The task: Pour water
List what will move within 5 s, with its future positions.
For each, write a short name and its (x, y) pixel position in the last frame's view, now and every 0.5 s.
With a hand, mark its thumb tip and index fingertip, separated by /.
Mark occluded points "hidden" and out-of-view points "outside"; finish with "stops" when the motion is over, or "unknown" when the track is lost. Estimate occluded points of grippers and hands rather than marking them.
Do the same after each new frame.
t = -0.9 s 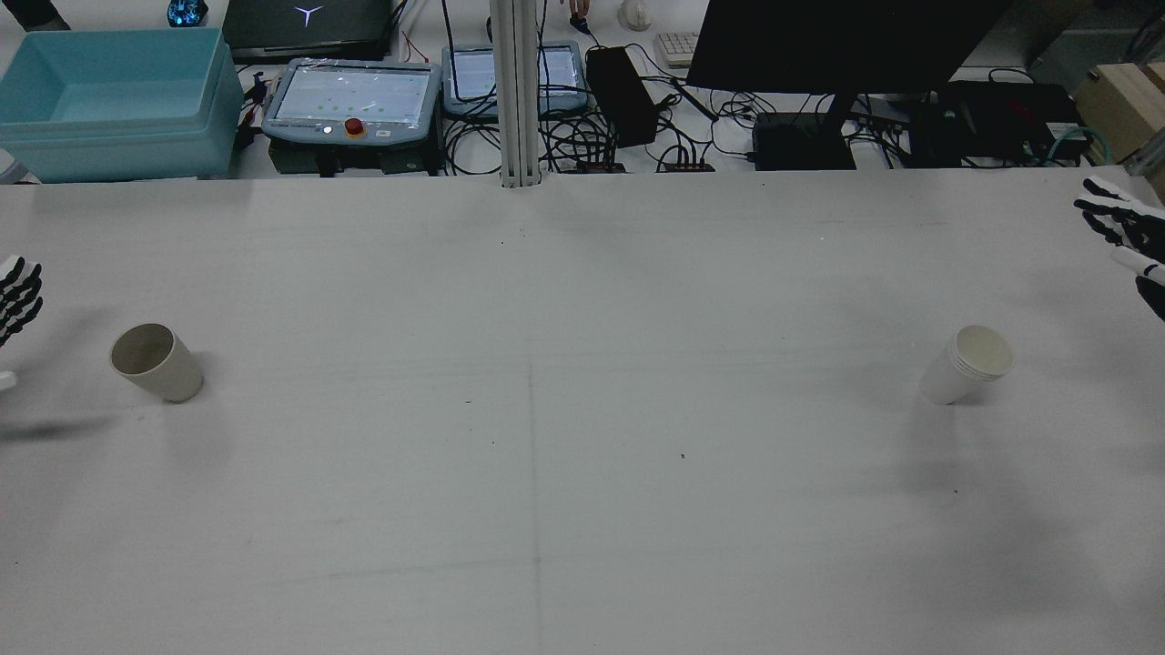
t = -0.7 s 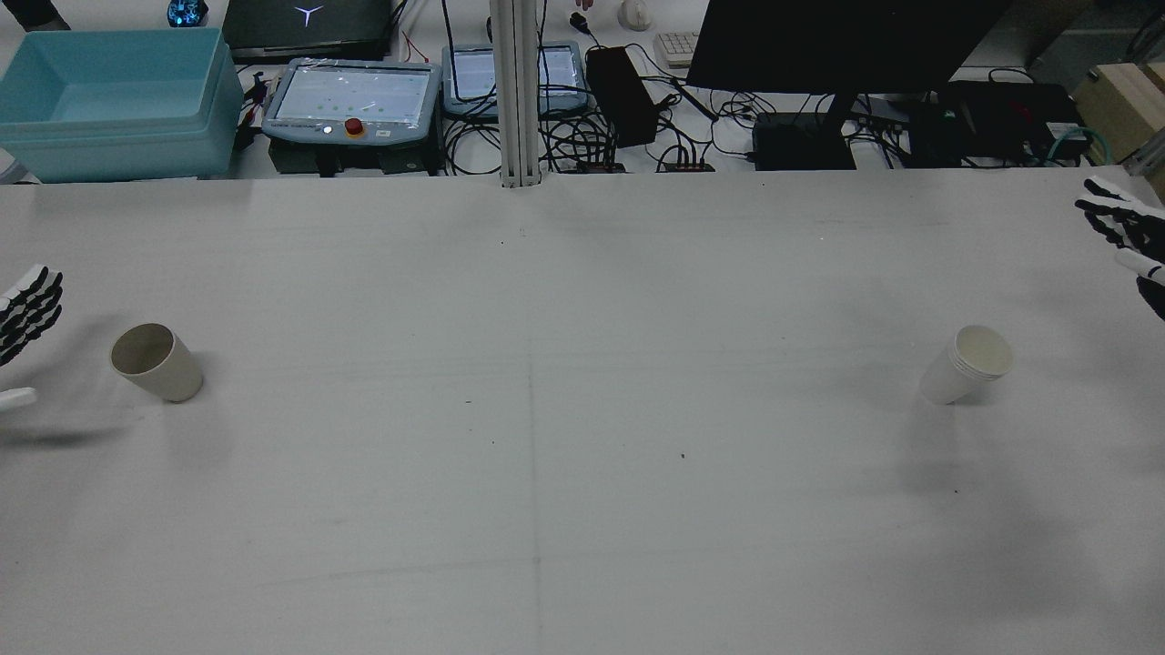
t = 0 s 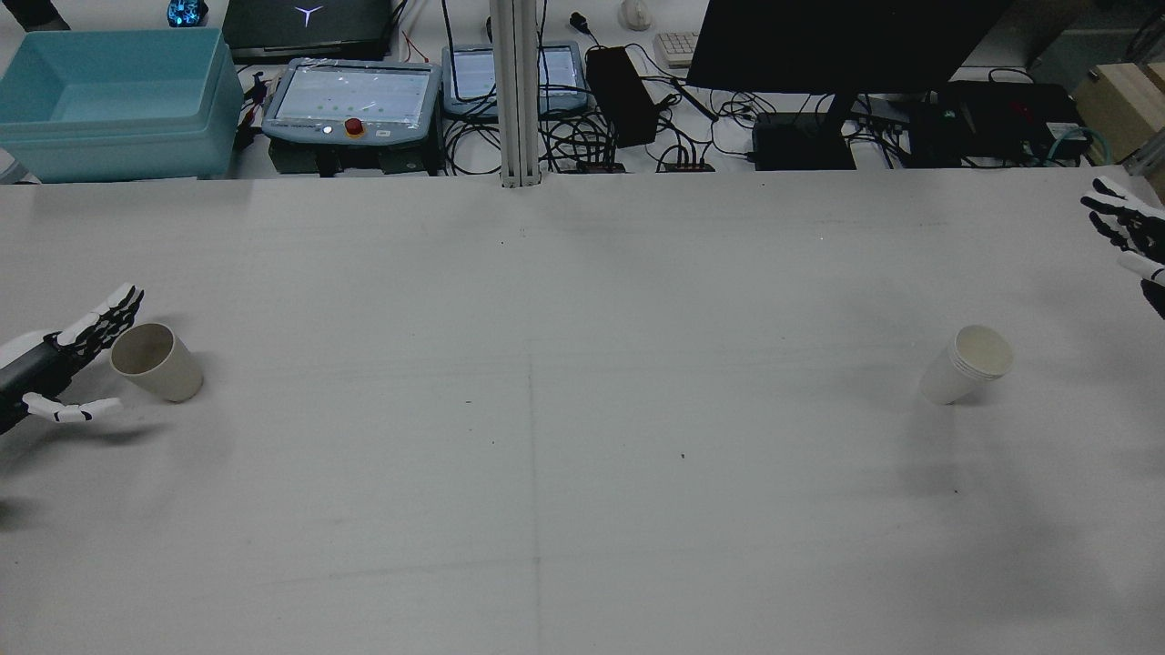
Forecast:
beige cup: (157, 362) (157, 362) (158, 360) (161, 356) (164, 345) (167, 332) (167, 324) (167, 318) (193, 303) (261, 271) (325, 244)
white paper cup stack: (967, 364) (967, 364) (967, 364) (967, 364) (967, 364) (967, 364) (961, 361) (952, 357) (942, 296) (930, 143) (899, 3)
left robot hand: (118, 402)/(133, 286) (144, 396)/(153, 278) (169, 382)/(190, 280) (177, 376)/(199, 322) (176, 361)/(199, 321) (174, 344)/(197, 305) (173, 334)/(198, 296) (174, 328)/(199, 290) (202, 311)/(227, 274) (273, 279)/(297, 243) (340, 251)/(363, 216)
right robot hand: (1118, 258)/(1096, 178) (1121, 263)/(1102, 178) (1125, 267)/(1106, 180) (1141, 266)/(1118, 176) (1092, 311)/(1075, 213) (1024, 369)/(1014, 263) (988, 391)/(968, 300) (967, 396)/(929, 330) (954, 398)/(905, 349) outside outside

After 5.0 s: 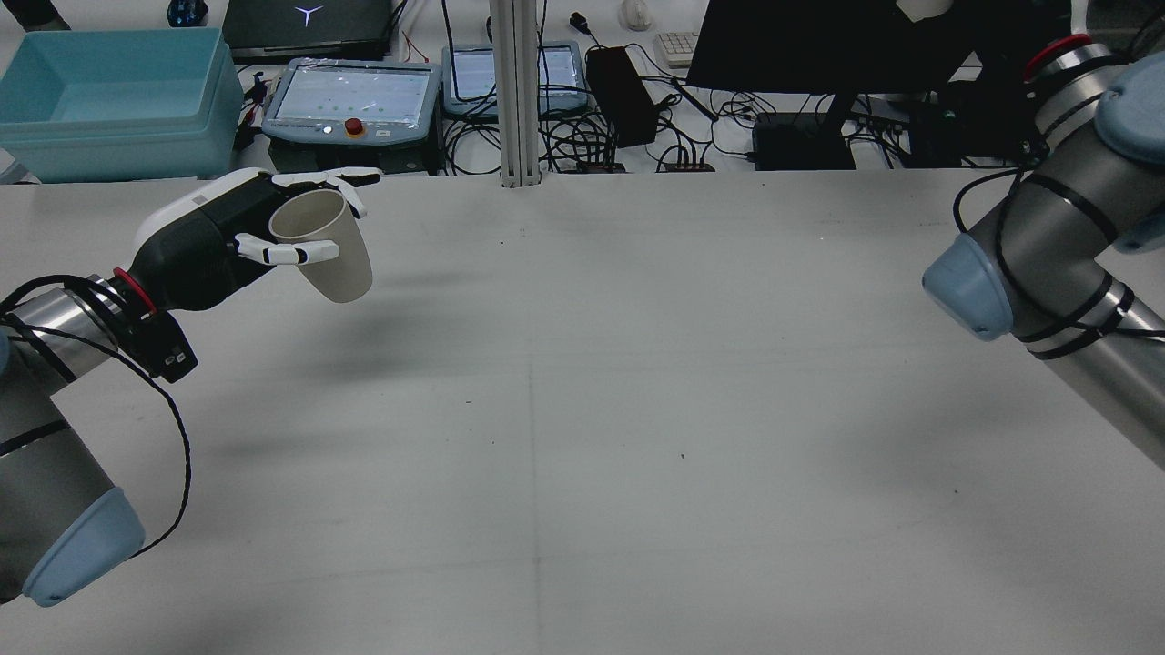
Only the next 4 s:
beige cup: (324, 242) (340, 265) (356, 280) (390, 289) (360, 294) (286, 311) (202, 336) (146, 362) (131, 382)
white paper cup stack: (919, 2) (656, 16) (452, 105) (433, 175) (676, 117) (944, 95) (1008, 170) (1055, 212) (1065, 217)
left robot hand: (339, 249)/(362, 215) (354, 271)/(378, 236) (373, 287)/(397, 252) (411, 311)/(437, 267) (378, 314)/(406, 270) (298, 328)/(328, 286) (212, 355)/(238, 311) (159, 384)/(179, 337) (149, 408)/(171, 360)
right robot hand: outside outside (480, 180)/(455, 146) (462, 240)/(433, 209) (684, 195)/(656, 172) (931, 166)/(897, 127) (993, 218)/(962, 186) (1037, 251)/(1010, 219) (1048, 255)/(1021, 224)

